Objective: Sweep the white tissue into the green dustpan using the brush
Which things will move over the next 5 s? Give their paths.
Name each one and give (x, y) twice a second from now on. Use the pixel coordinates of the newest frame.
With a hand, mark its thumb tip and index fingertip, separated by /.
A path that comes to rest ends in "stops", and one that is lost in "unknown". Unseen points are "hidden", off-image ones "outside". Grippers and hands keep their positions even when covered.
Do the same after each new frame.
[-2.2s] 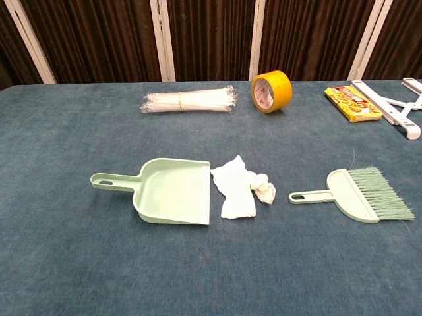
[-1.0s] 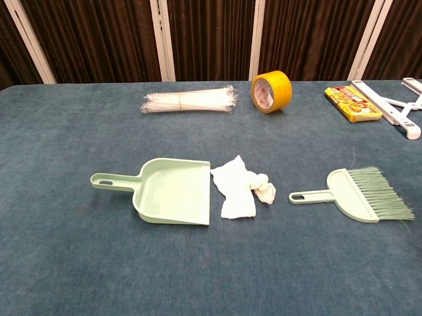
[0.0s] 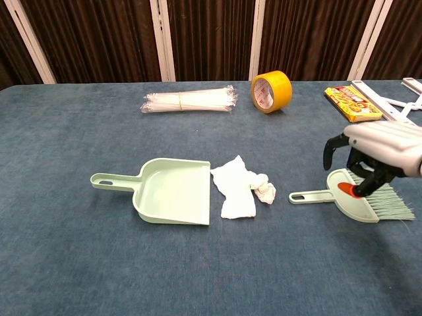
green hand brush: (357, 195) (357, 195) (358, 195) (358, 196) (356, 196) (348, 192) (341, 181) (335, 169) (333, 163) stops
left robot hand: outside outside outside outside outside outside outside outside outside (38, 166)/(56, 137) (82, 182)/(95, 162)
right robot hand: (340, 185)/(327, 169) (330, 194)/(320, 176) (327, 206)/(316, 185) (325, 206)/(319, 191) (323, 205)/(318, 190) (318, 192)/(314, 178) (317, 172)/(314, 157) (316, 156)/(313, 141) (318, 148)/(313, 136) stops

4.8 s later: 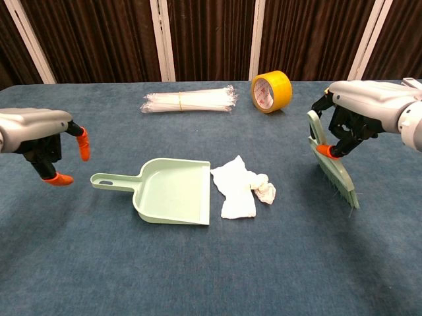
green hand brush: (332, 164) (334, 163) (337, 162) (338, 161) (338, 161) (330, 157) (328, 157) (303, 166) (260, 165) (288, 122) (288, 162)
green dustpan: (162, 190) (162, 190) (164, 190) (170, 191) (167, 189) (171, 183) (183, 182) (194, 187) (196, 188) (194, 188) (198, 190)
flat white tissue: (235, 188) (235, 188) (235, 188) (235, 188) (235, 188) (235, 188) (241, 188) (252, 190) (226, 192) (222, 191) (227, 193)
crumpled white tissue: (262, 188) (262, 188) (262, 188) (262, 188) (262, 188) (262, 188) (262, 187) (273, 184) (238, 189) (228, 186) (232, 188)
left robot hand: (71, 180)/(86, 159) (98, 184)/(109, 167) (108, 189)/(118, 173) (117, 190)/(124, 174) (115, 186)/(122, 171) (119, 180)/(125, 165) (131, 182)/(136, 168) (141, 188)/(146, 172) (144, 190)/(148, 174) (141, 190)/(145, 174) (145, 192)/(149, 176)
right robot hand: (318, 148)/(313, 136) (320, 148)/(315, 137) (320, 145)/(316, 137) (322, 139)/(318, 139) (321, 140)/(318, 140) (317, 130)/(315, 134) (315, 130)/(313, 134) (286, 138)/(284, 142) (244, 134)/(242, 139) (276, 95)/(274, 99) (275, 134)/(272, 138)

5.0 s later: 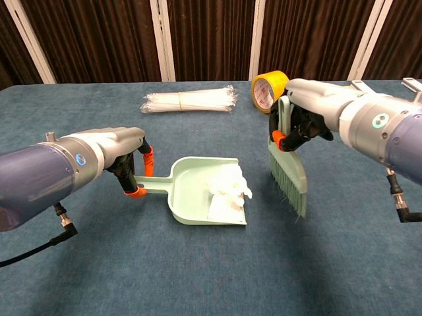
green hand brush: (288, 162) (253, 159) (243, 137) (293, 134) (298, 154) (302, 151) (314, 132) (363, 107) (405, 103) (415, 121) (398, 160)
green dustpan: (198, 190) (215, 193) (219, 194) (216, 195) (210, 196) stops
flat white tissue: (227, 193) (243, 196) (247, 196) (243, 197) (238, 197) stops
crumpled white tissue: (232, 188) (234, 194) (218, 196) (214, 199) (207, 200) stops
left robot hand: (145, 192)/(149, 176) (162, 196)/(165, 180) (166, 196)/(169, 180) (163, 197)/(166, 182) (157, 197)/(160, 181) (154, 200)/(164, 154) (152, 182)/(164, 117) (113, 136)/(128, 59) (36, 131)/(51, 46) (3, 137)/(18, 48) outside
right robot hand: (275, 134)/(272, 138) (239, 125)/(237, 130) (230, 102)/(228, 108) (284, 104)/(281, 109) (288, 124)/(286, 129) (293, 121)/(290, 126) (305, 104)/(302, 109) (355, 80)/(352, 85) (399, 74)/(396, 79) (413, 98)/(404, 82) (394, 134)/(382, 74)

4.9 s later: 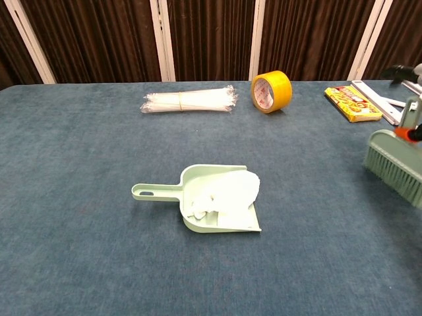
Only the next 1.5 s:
green hand brush: (400, 158) (393, 165) (357, 192) (355, 194)
right robot hand: (396, 131)/(383, 74) (388, 143)/(379, 73) (371, 93)/(362, 15) outside

